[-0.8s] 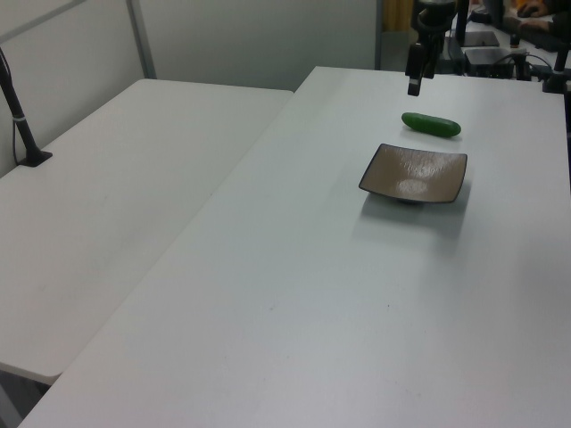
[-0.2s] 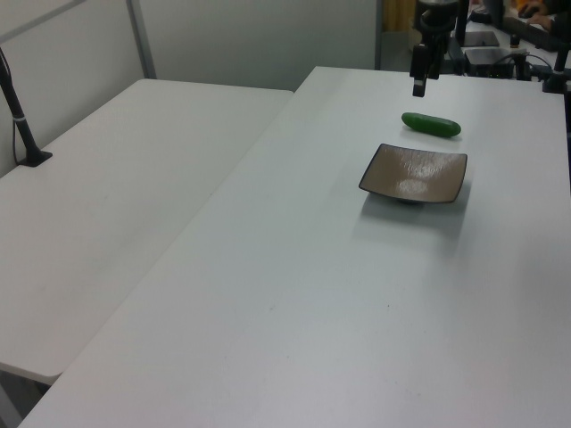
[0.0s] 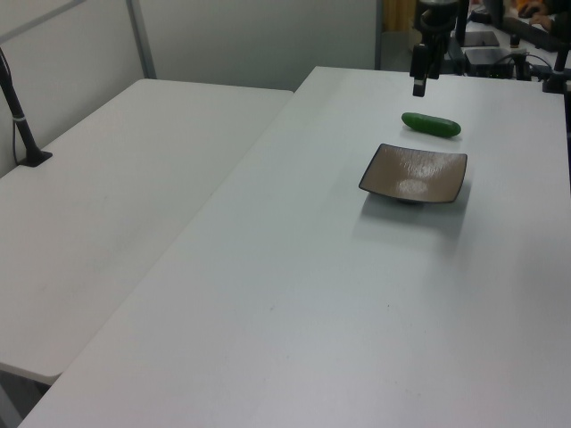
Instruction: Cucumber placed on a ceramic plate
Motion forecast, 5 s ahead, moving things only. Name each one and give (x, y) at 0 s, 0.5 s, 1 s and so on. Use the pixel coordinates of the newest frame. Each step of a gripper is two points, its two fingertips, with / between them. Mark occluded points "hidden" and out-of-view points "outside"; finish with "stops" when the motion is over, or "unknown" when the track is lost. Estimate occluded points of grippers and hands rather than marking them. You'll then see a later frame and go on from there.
green cucumber: (431, 125) (431, 125) (431, 125) (431, 125) (431, 125) (431, 125) (432, 124) (429, 113) (419, 97) (408, 116) (409, 144)
gripper: (433, 80)/(419, 97) (434, 79)/(420, 95) (438, 61)/(419, 78) (440, 77)/(421, 93) (444, 100)/(427, 120) (446, 112)/(430, 132) (441, 120)/(434, 129) (439, 117)/(432, 126) (427, 94)/(419, 103) (415, 112)/(408, 121) (416, 142)/(411, 152)

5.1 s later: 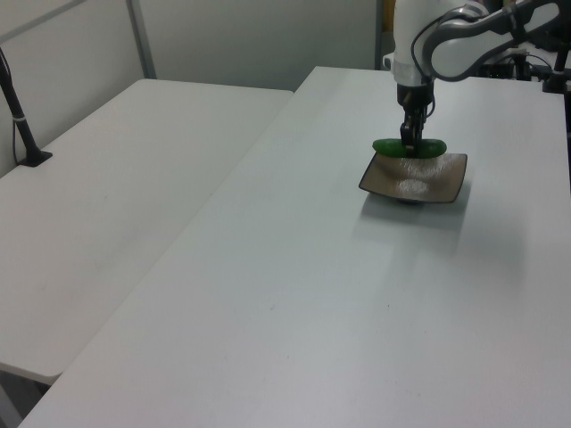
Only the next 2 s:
green cucumber: (410, 148) (411, 173) (415, 168) (411, 174) (414, 169)
gripper: (417, 145)/(412, 155) (420, 141)/(411, 160) (413, 112)/(399, 131) (432, 96)/(418, 111) (429, 101)/(418, 120)

